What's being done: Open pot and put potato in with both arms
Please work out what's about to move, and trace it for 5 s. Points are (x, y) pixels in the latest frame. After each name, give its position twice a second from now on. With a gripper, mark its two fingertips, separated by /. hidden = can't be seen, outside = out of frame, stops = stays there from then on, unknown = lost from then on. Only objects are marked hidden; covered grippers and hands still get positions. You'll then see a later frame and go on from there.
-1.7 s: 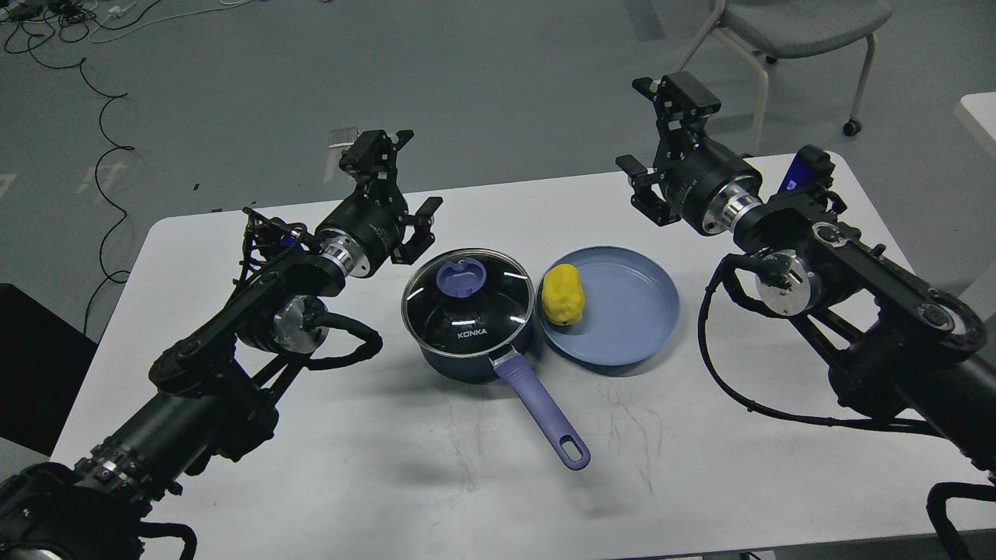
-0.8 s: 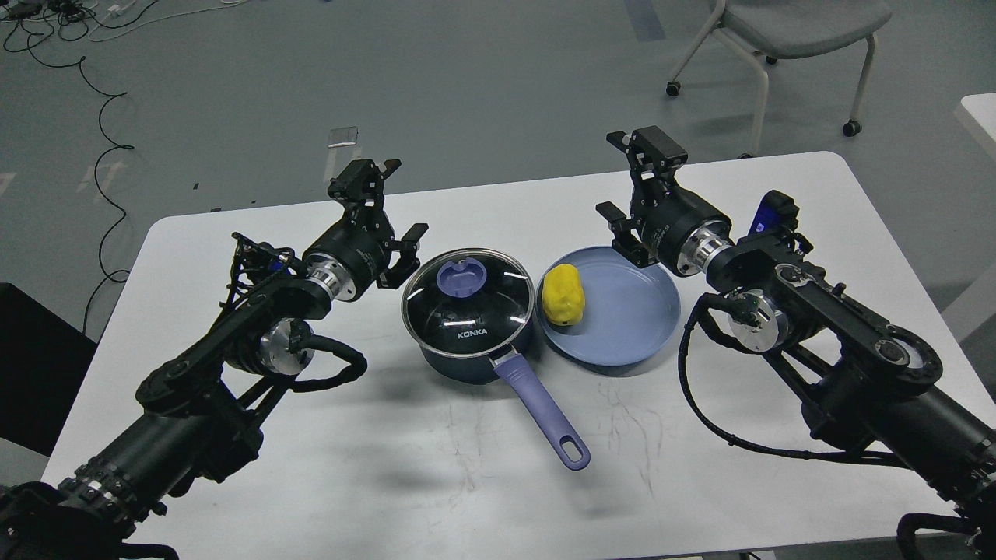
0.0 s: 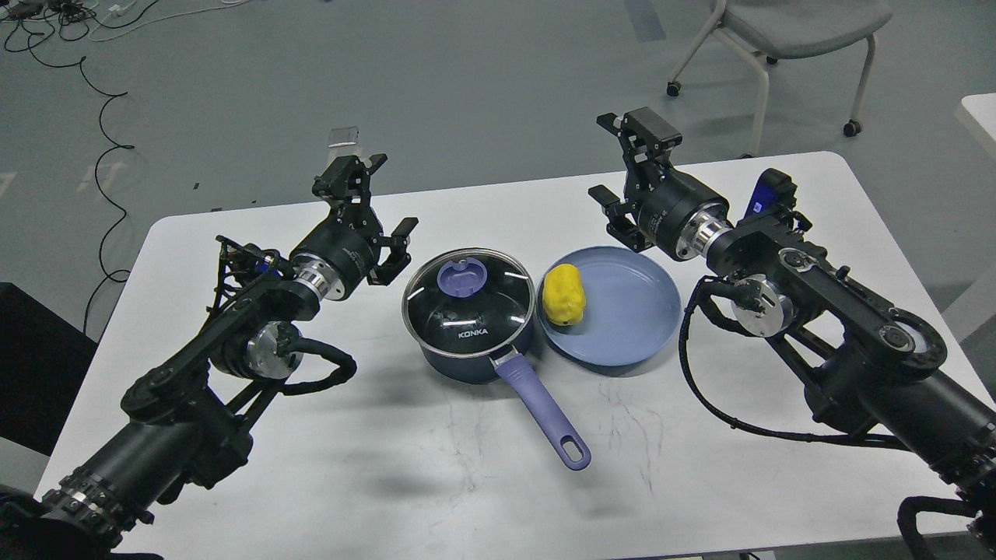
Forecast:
glass lid with blue knob: (468, 300) (468, 300) (468, 300) (468, 300) (468, 300) (468, 300) (468, 300) (471, 302) (472, 299) (466, 283) (431, 271)
robot's left gripper: (382, 154)/(413, 211) (370, 146)/(404, 203) (324, 53)/(323, 108) (441, 177)/(391, 146) (501, 291)/(460, 238) (513, 288)/(471, 243) (503, 301)/(463, 258) (507, 314)/(471, 273) (485, 294)/(473, 280) (484, 286)/(476, 278) (431, 242)/(423, 235)
robot's right gripper: (598, 117)/(588, 184) (601, 106)/(590, 174) (636, 106)/(620, 173) (683, 120)/(660, 185) (689, 120)/(665, 185) (695, 116)/(670, 182) (698, 115)/(674, 181) stops

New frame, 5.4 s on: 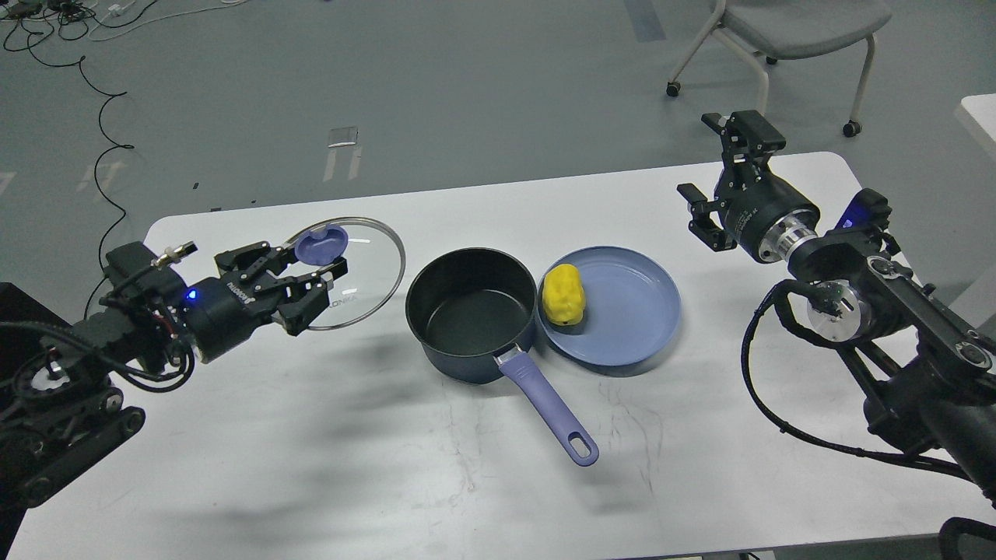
glass lid with blue knob: (341, 274) (290, 335) (317, 352) (313, 359) (316, 366) stops
robot's left gripper: (347, 260)/(339, 253) (300, 325)/(290, 319) (322, 340)/(311, 334) (330, 352)/(304, 339) (335, 366)/(290, 346) (305, 304)/(259, 297) (254, 105)/(244, 146) (245, 34)/(265, 107) (247, 66)/(266, 136) (243, 68)/(264, 137) (230, 70)/(252, 139)
robot's right gripper: (703, 114)/(678, 179) (705, 110)/(681, 176) (710, 109)/(685, 175) (713, 108)/(688, 174) (715, 108)/(691, 173) (717, 105)/(692, 171) (667, 130)/(668, 190) (602, 216)/(651, 220) (603, 268)/(655, 261) (572, 283)/(623, 276) (556, 283)/(607, 277)

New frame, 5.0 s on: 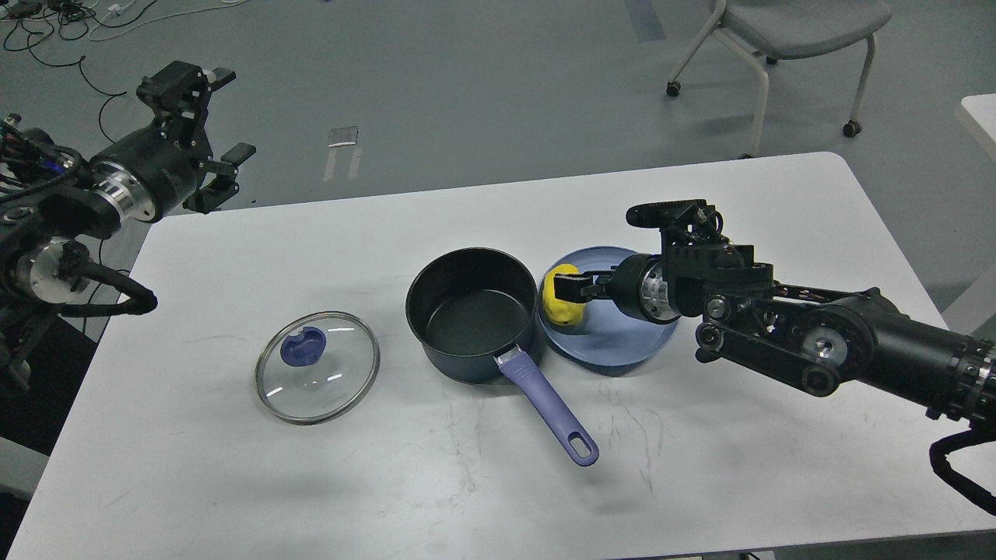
yellow potato: (563, 294) (563, 294) (568, 293) (572, 292) (572, 261) (574, 227) (541, 202) (499, 273) (467, 329) (478, 309) (481, 289)
robot's left gripper: (229, 70)/(251, 139) (222, 69)/(246, 138) (222, 71)/(246, 140) (214, 71)/(239, 140) (214, 73)/(239, 141) (206, 71)/(231, 139) (201, 65)/(228, 134) (182, 62)/(209, 131) (179, 61)/(206, 131) (213, 22)/(249, 95) (261, 58)/(309, 125)
robot's right gripper: (556, 284)/(607, 278) (547, 291)/(599, 282) (544, 296)/(595, 288) (542, 300)/(586, 294) (556, 302)/(585, 298) (558, 279)/(586, 276) (514, 225)/(543, 219) (457, 301)/(497, 291) (427, 296)/(489, 290) (460, 109)/(500, 163) outside/(624, 80)

